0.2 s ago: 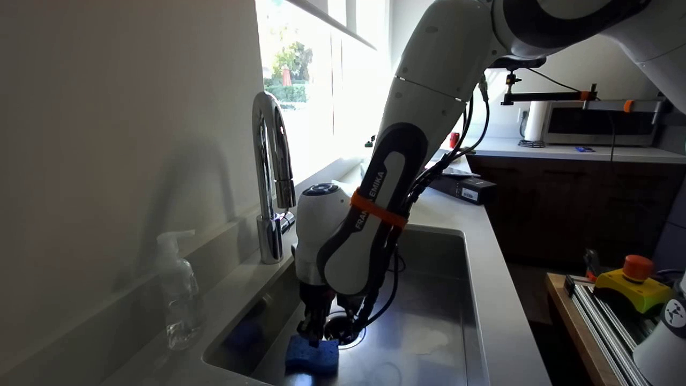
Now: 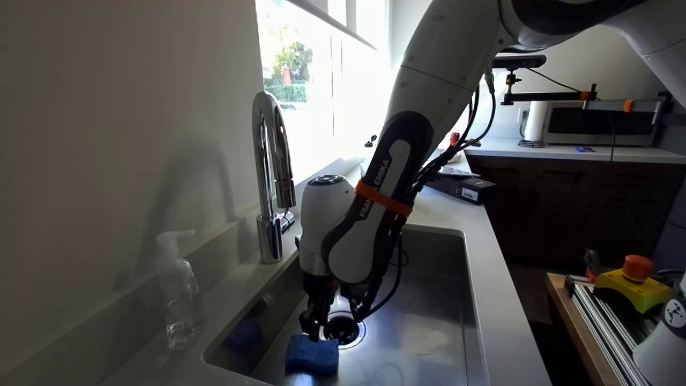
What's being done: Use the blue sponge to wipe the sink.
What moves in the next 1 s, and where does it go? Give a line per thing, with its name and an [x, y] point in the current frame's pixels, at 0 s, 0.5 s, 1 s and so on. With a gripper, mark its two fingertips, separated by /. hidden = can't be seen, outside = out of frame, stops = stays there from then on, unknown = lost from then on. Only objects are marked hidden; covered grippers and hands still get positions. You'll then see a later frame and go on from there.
gripper: [321, 325]/[314, 338] [338, 298]/[324, 324] [352, 286]/[340, 312]

